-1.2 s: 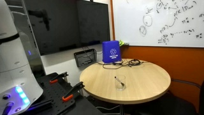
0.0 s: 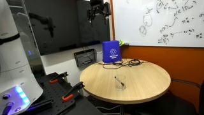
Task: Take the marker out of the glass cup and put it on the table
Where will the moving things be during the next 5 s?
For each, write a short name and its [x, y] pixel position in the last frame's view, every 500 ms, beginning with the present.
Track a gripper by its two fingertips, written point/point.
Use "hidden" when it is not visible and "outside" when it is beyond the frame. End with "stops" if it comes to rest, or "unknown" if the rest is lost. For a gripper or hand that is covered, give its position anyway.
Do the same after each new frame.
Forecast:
black and white marker: [120, 81] [120, 81] [120, 81] [120, 81] [120, 81] [120, 81] [120, 81] [120, 81] [119, 81] [119, 80] [118, 73]
gripper: [106, 25]/[94, 27] [114, 49]/[103, 48] [115, 54]/[105, 52] [115, 57]/[105, 56] [117, 67]/[112, 66] [121, 73]/[116, 71] [122, 76]/[118, 75] [121, 79]/[118, 77] [120, 82]/[117, 80] [119, 80]/[118, 80] [118, 73]/[117, 73]

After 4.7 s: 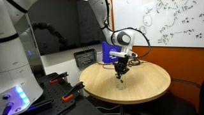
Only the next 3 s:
black and white marker: [119, 78] [117, 68] [110, 65] [103, 71] [101, 79] stops
gripper: [119, 79]/[118, 78] [116, 67]/[115, 67] [110, 66]/[109, 66] [103, 73]/[102, 73] [103, 73]/[99, 72] [109, 69]/[100, 68] [107, 64]/[98, 63]

